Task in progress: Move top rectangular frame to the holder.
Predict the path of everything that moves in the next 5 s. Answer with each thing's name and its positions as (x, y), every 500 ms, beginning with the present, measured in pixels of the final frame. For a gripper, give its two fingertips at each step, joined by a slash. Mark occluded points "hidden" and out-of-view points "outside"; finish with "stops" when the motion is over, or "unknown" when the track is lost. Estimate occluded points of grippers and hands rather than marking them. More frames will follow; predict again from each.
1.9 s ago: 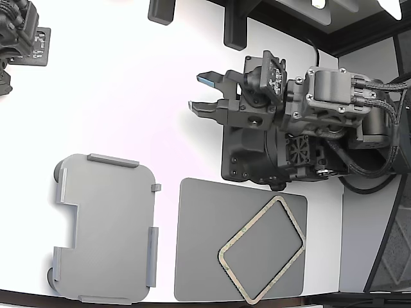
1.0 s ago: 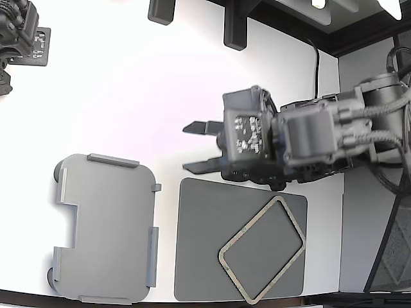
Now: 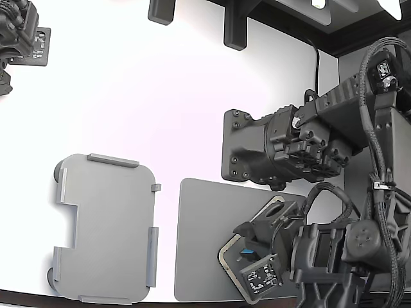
tan patterned rectangular frame: (263, 250) (263, 250) (263, 250) (263, 250) (263, 250) (263, 250) (265, 251) (266, 282) (212, 282) (135, 245) (110, 229)
right gripper: (233, 231)/(237, 259) (239, 239)/(243, 265) (237, 236)/(241, 262) (234, 234)/(239, 259) (232, 232)/(238, 256) (232, 232)/(239, 253) (234, 236)/(238, 243) (244, 252)/(246, 259) (214, 239)/(213, 245) (162, 212)/(160, 217) (144, 206)/(143, 211)

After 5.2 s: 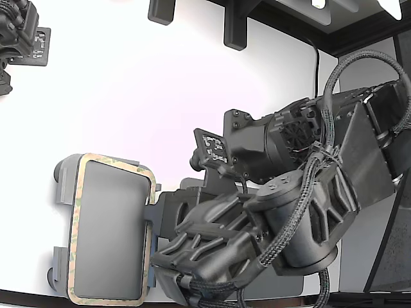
right gripper: (145, 209)/(144, 214) (144, 208)/(143, 212) (144, 207)/(143, 211) (143, 207)/(141, 212) (145, 206)/(143, 211) (145, 207)/(143, 212) (152, 169)/(147, 181) (160, 132)/(151, 150) (169, 100)/(157, 123) (181, 91)/(172, 117) (194, 82)/(186, 111)

